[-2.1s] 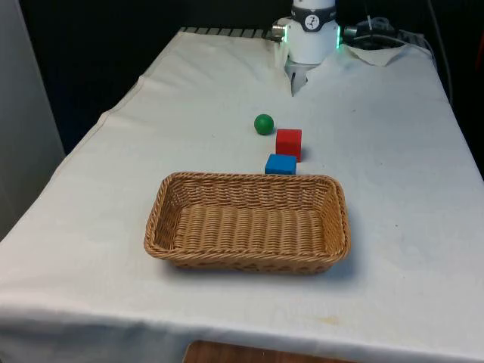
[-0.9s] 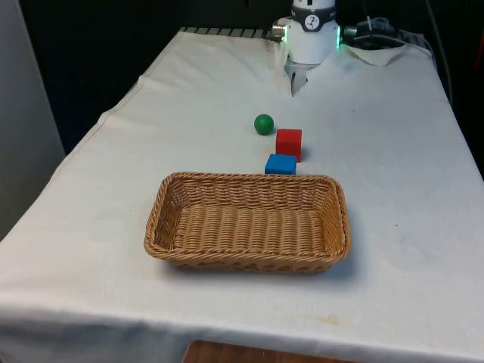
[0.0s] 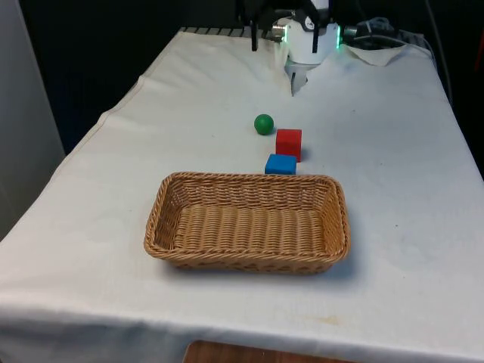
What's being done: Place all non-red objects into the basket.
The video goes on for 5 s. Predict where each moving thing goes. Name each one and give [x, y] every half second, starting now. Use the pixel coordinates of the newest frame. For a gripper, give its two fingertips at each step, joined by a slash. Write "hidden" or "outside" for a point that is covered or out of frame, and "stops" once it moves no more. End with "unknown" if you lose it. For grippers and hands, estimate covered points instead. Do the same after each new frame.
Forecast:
blue cube: [281, 171] [281, 171] [281, 171] [281, 171] [281, 171] [281, 171] [281, 171] [285, 172] [289, 164] [290, 142] [292, 120]
black two-finger gripper: [254, 50]/[315, 52] [244, 69]/[301, 73] [241, 95]/[296, 98] [244, 120]/[298, 124] [251, 138]/[304, 141] [260, 157]/[312, 158] [264, 170]/[314, 170] [269, 174]/[309, 174] [273, 167]/[306, 166] [275, 147]/[308, 146] [275, 126]/[312, 125]

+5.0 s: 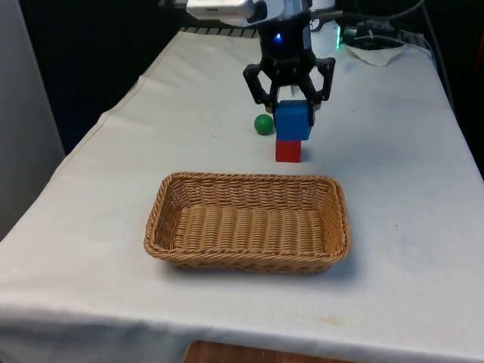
blue cube: [292, 120] [294, 137] [288, 165] [279, 199] [279, 219] stops
black two-finger gripper: [275, 126]/[312, 125] [276, 142]/[314, 143] [270, 170]/[308, 171] [261, 203]/[299, 205] [254, 218]/[304, 221] [251, 212]/[309, 216] [252, 189]/[312, 191] [255, 158]/[316, 158] [258, 126]/[320, 124] [259, 95]/[320, 90] [254, 70]/[314, 66]

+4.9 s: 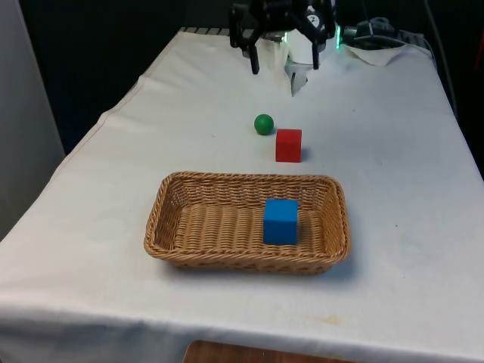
black two-finger gripper: [256, 73]/[316, 69] [248, 58]/[307, 53] [237, 41]/[295, 38] [232, 35]/[288, 32] [234, 38]/[288, 35] [238, 51]/[288, 47] [239, 65]/[287, 62] [240, 79]/[286, 78] [237, 88]/[282, 88] [236, 99]/[280, 101] [235, 111]/[278, 115]

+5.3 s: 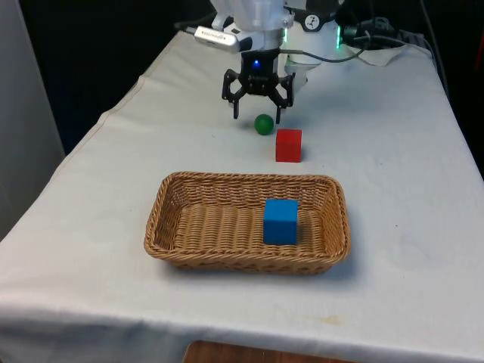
green ball: [264, 124] [264, 124] [258, 124] [258, 111] [258, 97] [257, 82] [249, 72] [241, 80] [240, 102] [239, 123] [238, 145]
black two-finger gripper: [235, 118]/[278, 123] [237, 124]/[276, 130] [242, 128]/[268, 133] [245, 118]/[268, 121] [246, 105]/[270, 106] [244, 91]/[270, 91] [235, 82]/[262, 82] [226, 91]/[255, 91] [225, 113]/[254, 113] [223, 135]/[253, 135] [221, 155]/[252, 155]

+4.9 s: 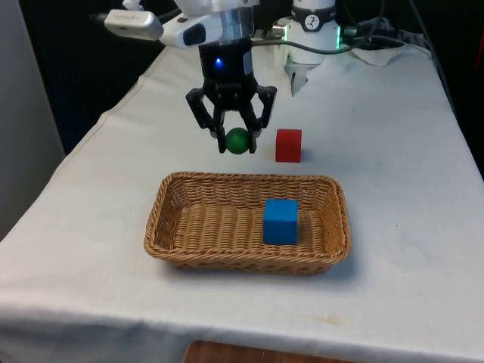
green ball: [237, 141] [238, 164] [238, 187] [238, 209] [240, 204] stops
black two-finger gripper: [222, 152]/[252, 152] [215, 167]/[253, 168] [208, 182]/[254, 185] [201, 197]/[256, 201] [213, 171]/[270, 173] [227, 138]/[285, 137] [238, 111]/[299, 108] [248, 87]/[312, 81] [260, 68]/[324, 61] [273, 54]/[336, 46] [260, 51]/[322, 49]

